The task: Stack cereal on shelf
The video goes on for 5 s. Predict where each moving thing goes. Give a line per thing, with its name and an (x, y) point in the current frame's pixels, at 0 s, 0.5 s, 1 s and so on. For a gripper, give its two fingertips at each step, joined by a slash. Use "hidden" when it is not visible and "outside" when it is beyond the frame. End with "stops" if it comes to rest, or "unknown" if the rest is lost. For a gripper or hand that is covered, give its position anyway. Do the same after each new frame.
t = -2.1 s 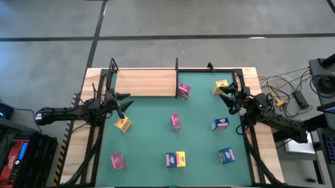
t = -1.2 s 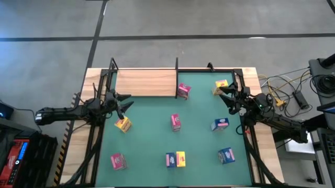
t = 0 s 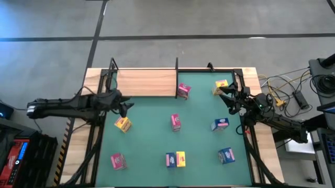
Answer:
yellow cereal box: (124, 124) (124, 124) (124, 124) hidden hidden hidden hidden (128, 91) (127, 83) (128, 81) (126, 77)
robot's left gripper: (131, 99)/(134, 104) (124, 106)/(130, 110) (118, 117)/(126, 123) (121, 123)/(127, 129) (123, 123)/(126, 126) (125, 119)/(128, 123) (127, 106)/(129, 110) (127, 88)/(128, 92) (125, 82)/(126, 86) (125, 78)/(127, 83) (125, 72)/(126, 78)

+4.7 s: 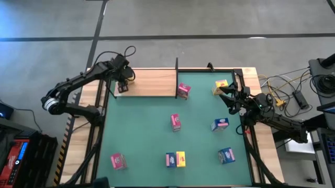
yellow cereal box: (128, 79) (126, 75) (125, 72) (126, 73) (128, 75) (127, 73) (127, 73) (128, 72) stops
robot's left gripper: (126, 76)/(127, 81) (124, 72)/(126, 78) (123, 68)/(125, 73) (125, 70)/(126, 75) (126, 71)/(128, 76) (125, 69)/(127, 75) (125, 68)/(127, 74) (128, 66)/(129, 72) (128, 64)/(130, 70) stops

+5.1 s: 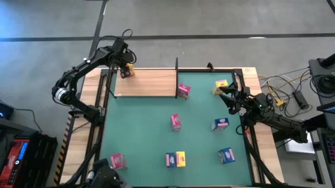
robot's left gripper: (126, 62)/(128, 68) (126, 62)/(129, 68) (126, 59)/(129, 66) (130, 62)/(133, 69) (154, 90)/(153, 98) (168, 106)/(165, 114) (169, 110)/(166, 119) (173, 119)/(168, 126) (179, 118)/(173, 124) stops

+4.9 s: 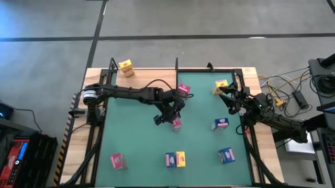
pink cereal box: (176, 122) (176, 122) (174, 120) (165, 101) (153, 79) (147, 69) stops
robot's left gripper: (180, 117)/(173, 122) (178, 117)/(171, 122) (176, 115)/(173, 119) (164, 96)/(161, 100) (151, 73)/(151, 77) (145, 64)/(145, 69) (143, 63)/(143, 68) (143, 64)/(143, 68) (143, 64)/(144, 70) (141, 65)/(143, 72) (139, 59)/(141, 66)

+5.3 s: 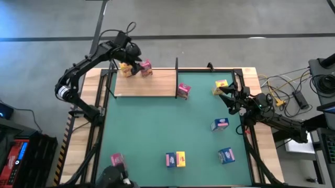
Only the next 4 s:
robot's left gripper: (143, 62)/(145, 69) (154, 86)/(157, 94) (158, 104)/(163, 112) (164, 124)/(170, 132) (167, 136)/(174, 143) (166, 146)/(175, 151) (166, 153)/(176, 158) (163, 154)/(174, 159) (162, 156)/(173, 162)

